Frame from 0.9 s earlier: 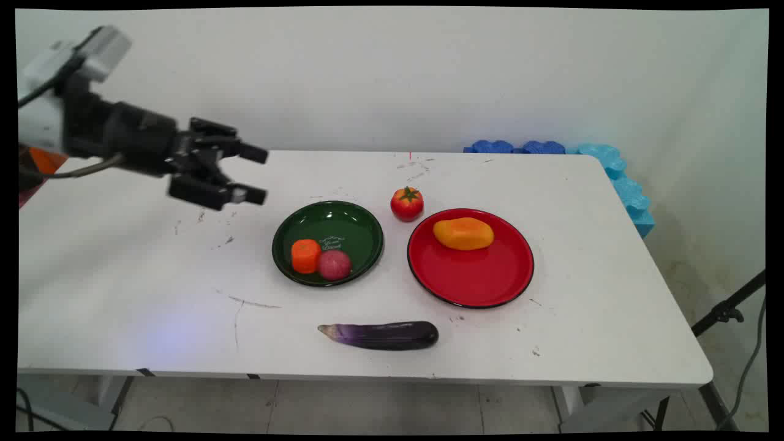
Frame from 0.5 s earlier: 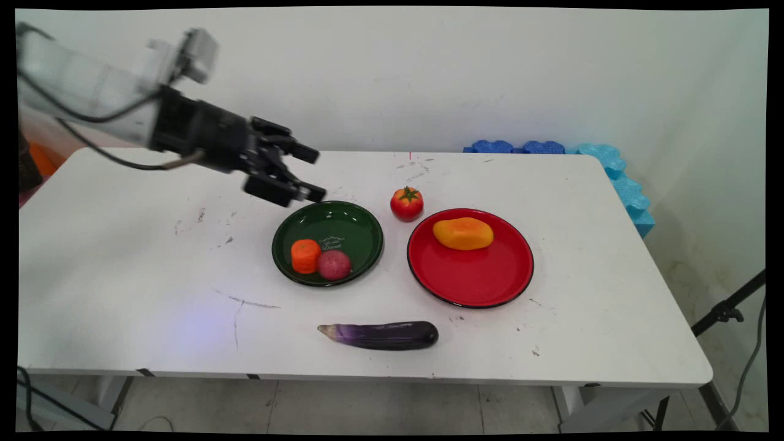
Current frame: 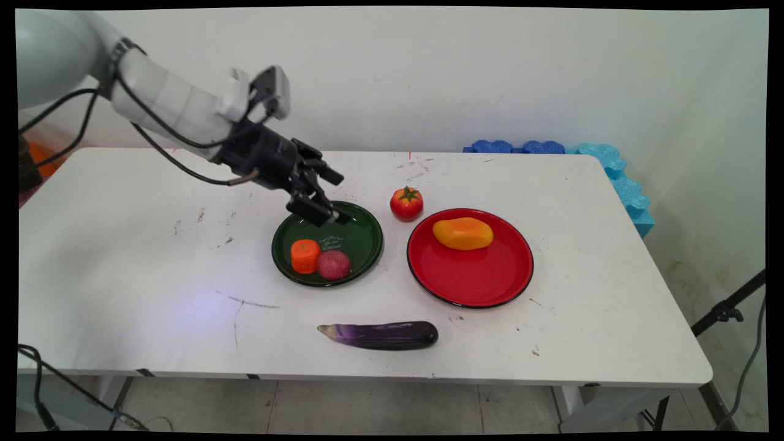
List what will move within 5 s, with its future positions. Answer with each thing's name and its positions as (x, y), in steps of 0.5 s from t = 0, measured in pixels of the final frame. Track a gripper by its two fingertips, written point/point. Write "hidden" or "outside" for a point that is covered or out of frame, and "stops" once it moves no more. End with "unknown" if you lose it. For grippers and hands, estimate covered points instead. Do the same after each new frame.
orange fruit: (306, 256) (306, 256) (306, 256) (306, 256) (306, 256) (308, 256) (327, 237) (347, 216) (377, 215) (405, 241) (408, 270)
black robot gripper: (345, 221)/(341, 180) (334, 242)/(330, 203) (324, 258)/(325, 219) (311, 268)/(319, 230) (309, 268)/(318, 237) (315, 266)/(321, 242) (335, 246)/(339, 222) (356, 224)/(358, 200) (388, 225)/(387, 198) (414, 253)/(415, 224) (417, 282)/(419, 254)

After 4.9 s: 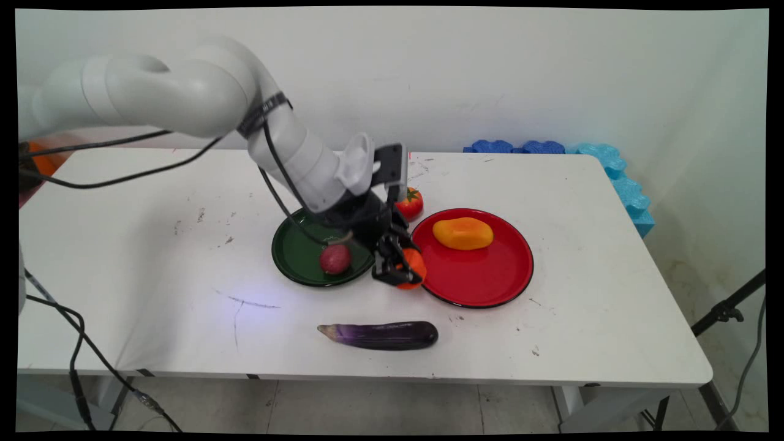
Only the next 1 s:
orange fruit: (408, 268) (406, 280) (405, 292)
black robot gripper: (418, 281)/(419, 252) (414, 293)/(416, 263) (410, 306)/(413, 273)

